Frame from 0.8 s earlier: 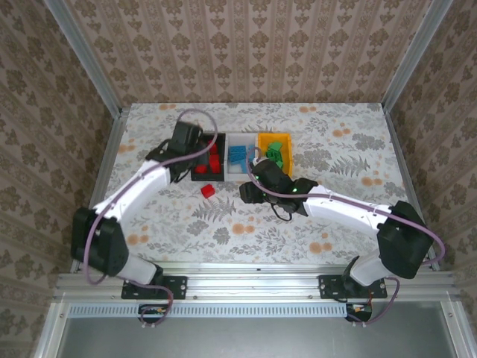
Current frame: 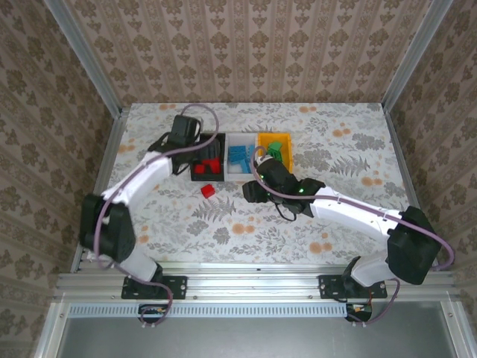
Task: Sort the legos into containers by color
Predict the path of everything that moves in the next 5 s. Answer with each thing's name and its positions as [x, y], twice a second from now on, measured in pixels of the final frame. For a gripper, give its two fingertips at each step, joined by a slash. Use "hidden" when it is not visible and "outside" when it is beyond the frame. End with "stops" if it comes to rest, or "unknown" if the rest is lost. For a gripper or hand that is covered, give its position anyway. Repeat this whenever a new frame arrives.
red lego brick: [208, 191] hidden hidden hidden hidden hidden hidden [209, 165] stops
robot's left gripper: [192, 149]/[214, 148] [199, 189]/[217, 191] [202, 186]/[219, 189] [211, 190]/[224, 193] [212, 193]/[220, 195] [208, 162]/[216, 163] [197, 148]/[211, 149] [170, 139]/[200, 139] [129, 183]/[156, 176] [136, 175]/[162, 172] [138, 170]/[164, 168]
robot's right gripper: [247, 189]/[262, 185] [252, 192]/[267, 188] [253, 192]/[267, 188] [252, 192]/[267, 188] [253, 193]/[268, 189] [253, 193]/[268, 189] [256, 193]/[271, 189] [257, 183]/[285, 174] [285, 164]/[315, 158] [328, 169]/[357, 171] [320, 170]/[346, 170]

